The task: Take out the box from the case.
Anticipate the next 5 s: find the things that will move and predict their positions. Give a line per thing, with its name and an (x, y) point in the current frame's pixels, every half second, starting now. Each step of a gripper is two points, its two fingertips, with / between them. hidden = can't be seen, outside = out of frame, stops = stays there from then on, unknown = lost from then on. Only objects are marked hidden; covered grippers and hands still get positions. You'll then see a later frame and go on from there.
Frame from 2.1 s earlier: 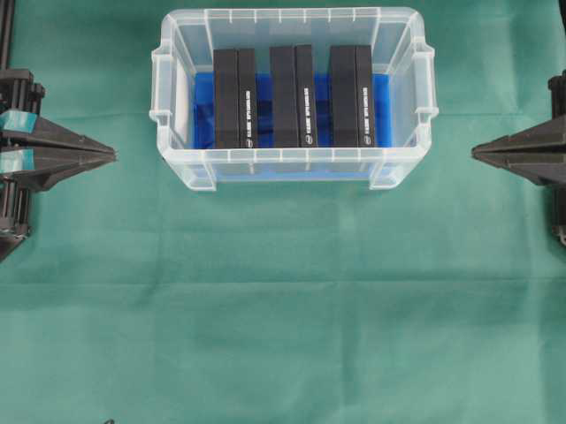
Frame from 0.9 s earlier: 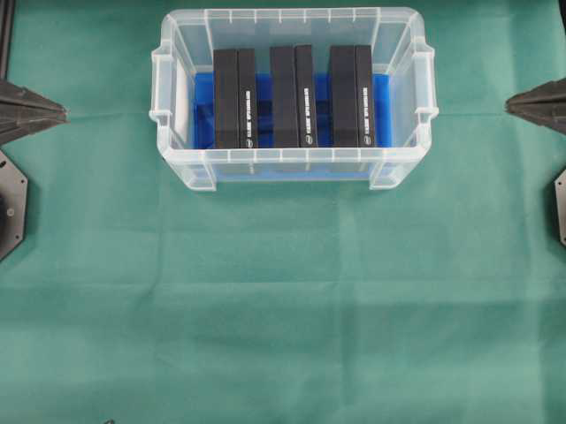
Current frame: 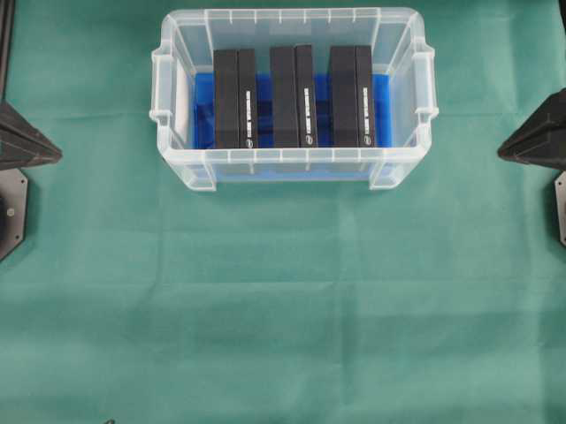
robot's left gripper: (54, 154)/(54, 155) (14, 168)/(14, 169) (12, 169)/(12, 170) (10, 172)/(11, 172) (8, 152)/(9, 152) (7, 99)/(8, 99) (6, 95)/(9, 95) outside/(42, 99) stops
robot's right gripper: (506, 159)/(507, 154) (546, 167)/(548, 162) (545, 165)/(549, 161) (561, 158)/(564, 158) (550, 128)/(555, 128) (551, 70)/(556, 70) (536, 59)/(541, 59) (510, 54)/outside (507, 53)/outside (507, 52)/outside (492, 51)/(564, 48)

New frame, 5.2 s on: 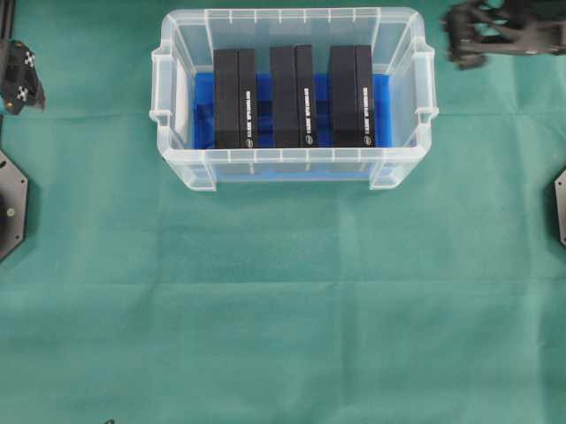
robot's right gripper: (448, 48)/(517, 46) (326, 65)/(393, 59) (265, 70)/(332, 67) (259, 71)/(326, 69) (259, 70)/(326, 68) (259, 71)/(326, 69) (259, 72)/(325, 69) (258, 76)/(324, 73) (260, 82)/(324, 77) (262, 89)/(324, 84) (262, 93)/(322, 88)

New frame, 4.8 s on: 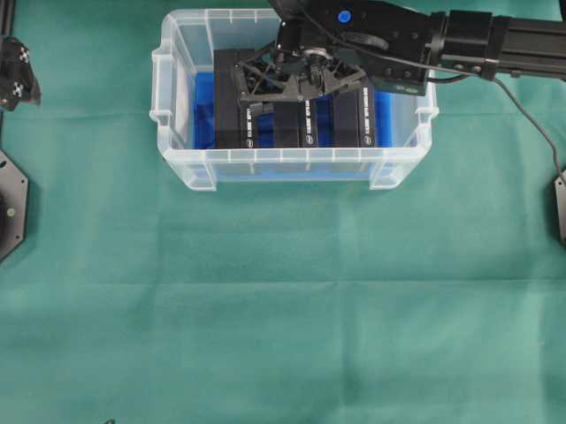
black cardboard box: (294, 105) (294, 105) (298, 105) (301, 104) (305, 101) (315, 84) (324, 64) (329, 52) (330, 50) (331, 48) (331, 73)
robot's right gripper: (263, 93)/(324, 88) (262, 93)/(322, 88) (263, 99)/(321, 96) (278, 103)/(321, 102) (283, 97)/(327, 95) (288, 68)/(338, 68) (294, 42)/(350, 43) (300, 31)/(358, 32) stops

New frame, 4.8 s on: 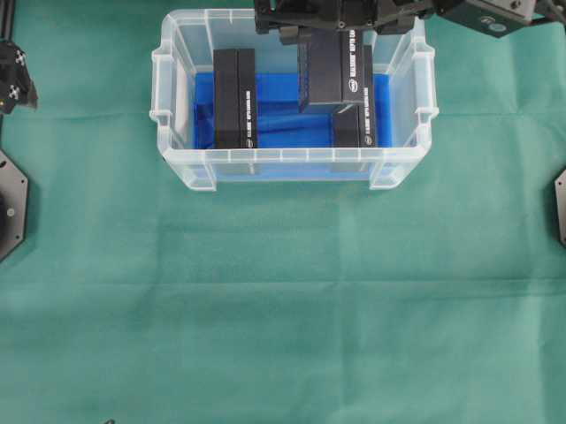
black cardboard box: (331, 48) (330, 113) (330, 177) (330, 242) (326, 254) (323, 266) (315, 270) (308, 270) stops
robot's right gripper: (301, 26)/(359, 28) (294, 54)/(352, 55) (284, 142)/(345, 141) (297, 227)/(359, 227) (298, 231)/(360, 231) (295, 248)/(350, 246) (293, 257)/(339, 257) (287, 261)/(331, 261) (290, 270)/(335, 270) (280, 266)/(341, 265) (291, 249)/(356, 248)

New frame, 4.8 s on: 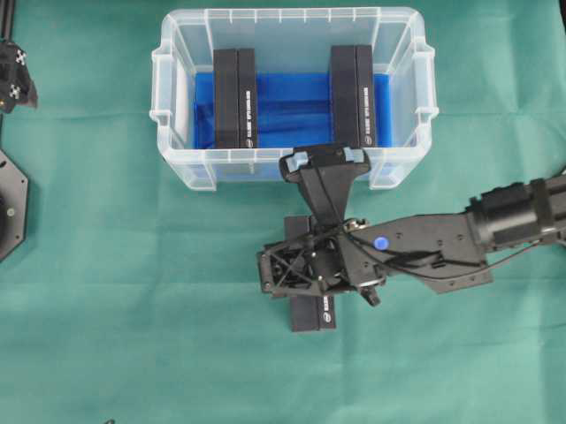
robot's left gripper: outside/(34, 94) outside/(34, 94) outside/(34, 94) outside/(31, 94) outside/(32, 94) outside/(36, 94) outside/(38, 97) outside/(38, 97) outside/(38, 97) (16, 94)/(80, 101) (105, 81)/(171, 89)
robot's right gripper: (284, 264)/(346, 263) (282, 237)/(354, 235) (281, 237)/(353, 236) (367, 241)/(441, 239) (472, 244)/(546, 243) (477, 202)/(549, 199) (483, 99)/(554, 96) (480, 66)/(549, 63) stops

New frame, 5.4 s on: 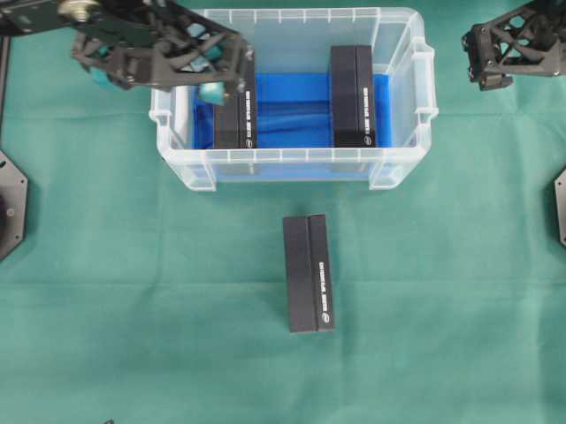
robot's left gripper: (164, 78)/(231, 89) (198, 79)/(266, 89) (194, 82)/(262, 93) (193, 82)/(261, 93) (194, 82)/(262, 91) (194, 82)/(262, 91) (193, 82)/(261, 91) (195, 83)/(263, 93) (189, 82)/(256, 90) (194, 94)/(257, 98) (207, 99)/(267, 101)
robot's right gripper: (475, 66)/(544, 63) (472, 65)/(540, 62) (472, 65)/(540, 62) (472, 65)/(540, 62) (472, 66)/(540, 63) (472, 67)/(539, 63) (471, 68)/(539, 64) (471, 68)/(539, 64) (472, 69)/(540, 65) (472, 76)/(539, 71) (468, 79)/(534, 74)

